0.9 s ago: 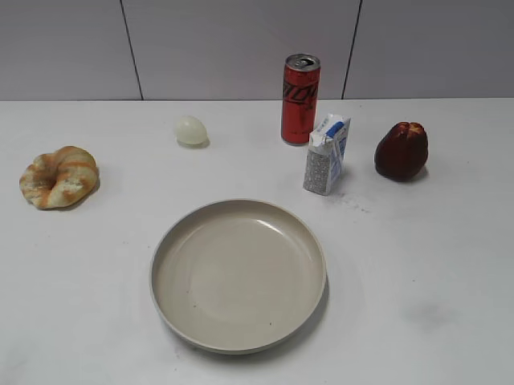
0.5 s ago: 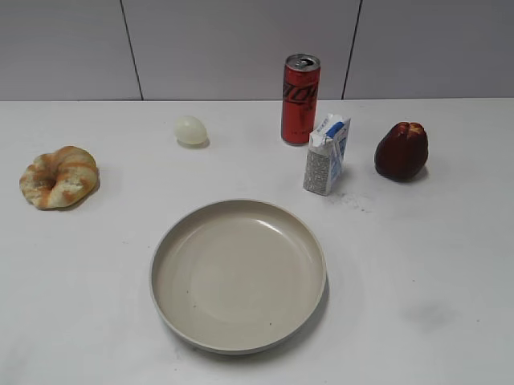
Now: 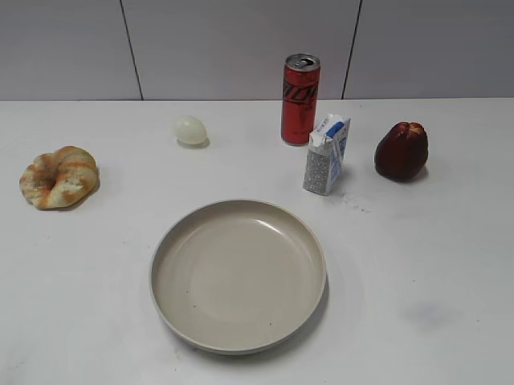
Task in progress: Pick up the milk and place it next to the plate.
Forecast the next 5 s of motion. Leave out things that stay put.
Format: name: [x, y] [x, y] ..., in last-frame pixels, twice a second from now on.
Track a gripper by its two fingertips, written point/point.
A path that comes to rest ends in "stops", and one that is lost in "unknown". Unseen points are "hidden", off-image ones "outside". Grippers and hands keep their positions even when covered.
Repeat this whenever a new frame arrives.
blue and white milk carton: [326, 155] [326, 155] [326, 155] [326, 155] [326, 155] [325, 155] [322, 145] [315, 108] [153, 81] [38, 91] [72, 145]
robot's left gripper: outside outside [174, 44]/[217, 58] [308, 76]/[348, 92] [315, 117]/[352, 132] [315, 148]/[342, 159] [316, 149]/[332, 156] [314, 106]/[331, 113] [165, 8]/[186, 16] [3, 137]/[27, 142] [73, 200]/[97, 202]

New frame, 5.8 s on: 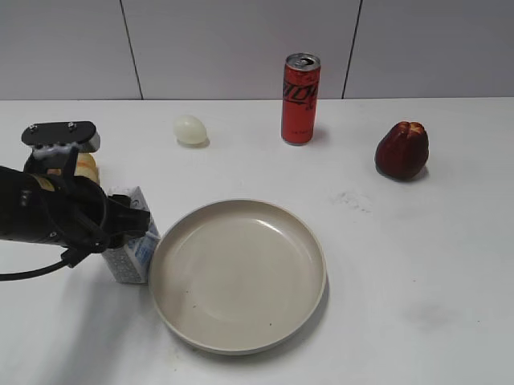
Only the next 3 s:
robot's left gripper: [115, 229]/[141, 231] [105, 219]/[154, 221] outside/[46, 119] outside outside stops

